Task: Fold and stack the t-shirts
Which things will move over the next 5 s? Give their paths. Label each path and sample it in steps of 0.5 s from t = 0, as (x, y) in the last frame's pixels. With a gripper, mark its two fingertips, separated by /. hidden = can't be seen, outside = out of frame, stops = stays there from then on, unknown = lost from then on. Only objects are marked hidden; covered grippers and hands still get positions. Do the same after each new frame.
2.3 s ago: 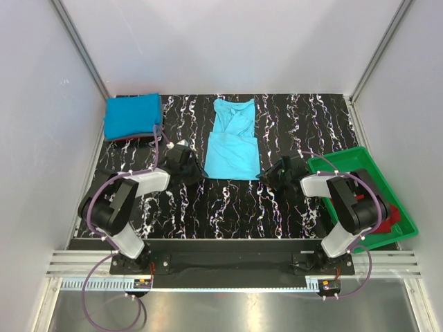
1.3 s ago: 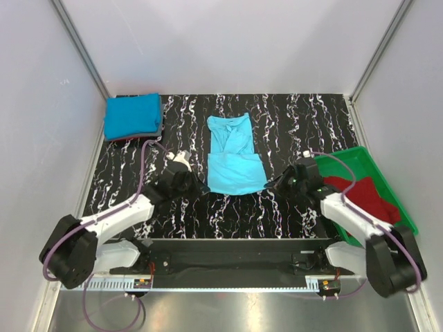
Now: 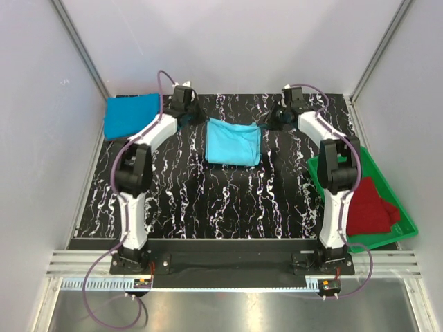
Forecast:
robot's left gripper: (208, 118)/(208, 118) (198, 118)/(204, 115) (201, 136)/(207, 135) (205, 156)/(211, 154) (205, 152)/(212, 150) (209, 152)/(209, 151) (210, 151)/(210, 151) (207, 150)/(207, 150) (204, 150)/(204, 150) (203, 151)/(204, 151) (195, 149)/(202, 146)
robot's right gripper: (259, 126)/(259, 126) (254, 115)/(259, 118) (263, 136)/(266, 138) (254, 148)/(257, 150) (252, 150)/(255, 152) (250, 149)/(253, 150) (249, 149)/(250, 149) (255, 152)/(255, 152) (256, 153)/(256, 153) (256, 157)/(256, 157) (255, 153)/(259, 155)

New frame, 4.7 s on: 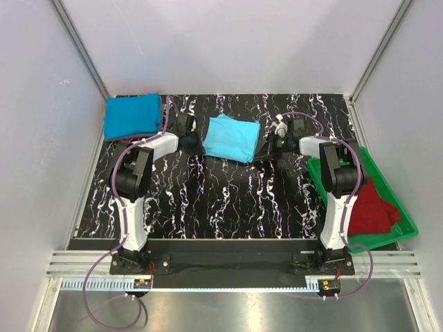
light blue t-shirt: (232, 139) (231, 139) (230, 140) (229, 140) (228, 141) (227, 142) (227, 142) (227, 143) stops
robot's left gripper: (203, 152)/(204, 152) (199, 136)/(206, 134) (206, 148)/(213, 146) (204, 137)/(211, 136) (209, 153)/(215, 152) (200, 145)/(207, 144) (188, 143)/(199, 140) (202, 156)/(203, 156) (194, 159)/(204, 156) (196, 147)/(207, 144) (202, 138)/(207, 137)
robot's right gripper: (256, 157)/(257, 157) (252, 145)/(256, 147) (249, 154)/(252, 156) (243, 144)/(245, 146) (239, 157)/(241, 158) (246, 156)/(248, 157) (248, 151)/(256, 154) stops

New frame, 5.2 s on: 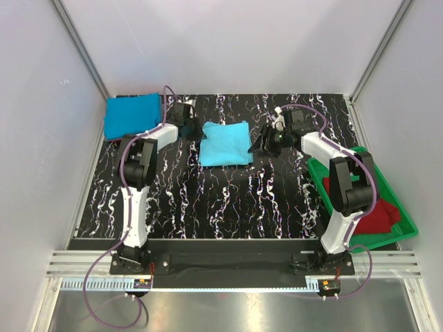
robot's left gripper: (205, 137)/(205, 137) (205, 131)/(205, 131) (195, 140)/(201, 137) (189, 140)/(198, 138) (193, 135)/(197, 134) (195, 135)/(204, 133) (192, 137)/(201, 135) (190, 131)/(196, 130) (198, 132)/(199, 131) (199, 130)/(202, 129) (193, 127)/(202, 125)
robot's right gripper: (249, 152)/(256, 155) (249, 153)/(257, 157) (250, 149)/(258, 152) (245, 151)/(256, 154) (247, 156)/(253, 158) (255, 160)/(255, 160) (252, 157)/(259, 160) (231, 152)/(241, 161) (235, 149)/(244, 159) (237, 151)/(246, 161) (238, 155)/(247, 166)

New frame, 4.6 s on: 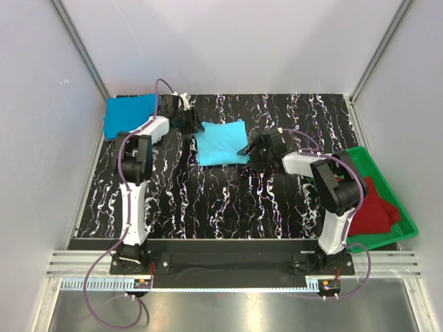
light blue t-shirt: (222, 144) (222, 144) (230, 147) (237, 149) (238, 149) (237, 149) (225, 143) (204, 135) (181, 129) (158, 122) (145, 114)
robot's left gripper: (197, 130)/(203, 129) (193, 128)/(202, 126) (190, 134)/(199, 132) (197, 139)/(208, 139) (207, 133)/(218, 133) (212, 134)/(222, 135) (216, 136)/(216, 136) (200, 118)/(200, 118) (167, 110)/(167, 110) (142, 101)/(142, 101) (129, 85)/(129, 85)
robot's right gripper: (238, 153)/(248, 164) (240, 156)/(246, 163) (252, 160)/(252, 160) (262, 165)/(262, 165) (263, 163)/(264, 164) (263, 162)/(263, 162) (260, 158)/(266, 163) (260, 139)/(273, 150) (259, 142)/(273, 153) stops

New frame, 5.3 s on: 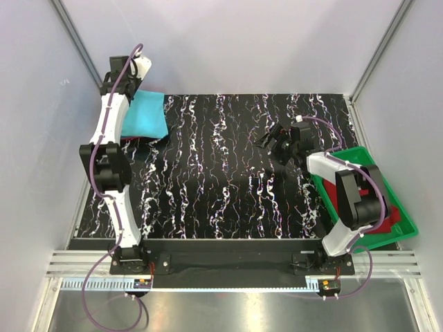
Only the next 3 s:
robot's left gripper: (123, 90)/(123, 90) (112, 90)/(112, 90) (110, 86)/(115, 88) (108, 85)/(130, 90) (169, 106)/(192, 109) (178, 145)/(196, 152) (180, 143)/(197, 151)
robot's right gripper: (255, 144)/(269, 155) (254, 145)/(268, 156) (253, 146)/(267, 157) (252, 145)/(266, 155) (267, 135)/(284, 144) (277, 139)/(296, 145) (277, 144)/(295, 150)

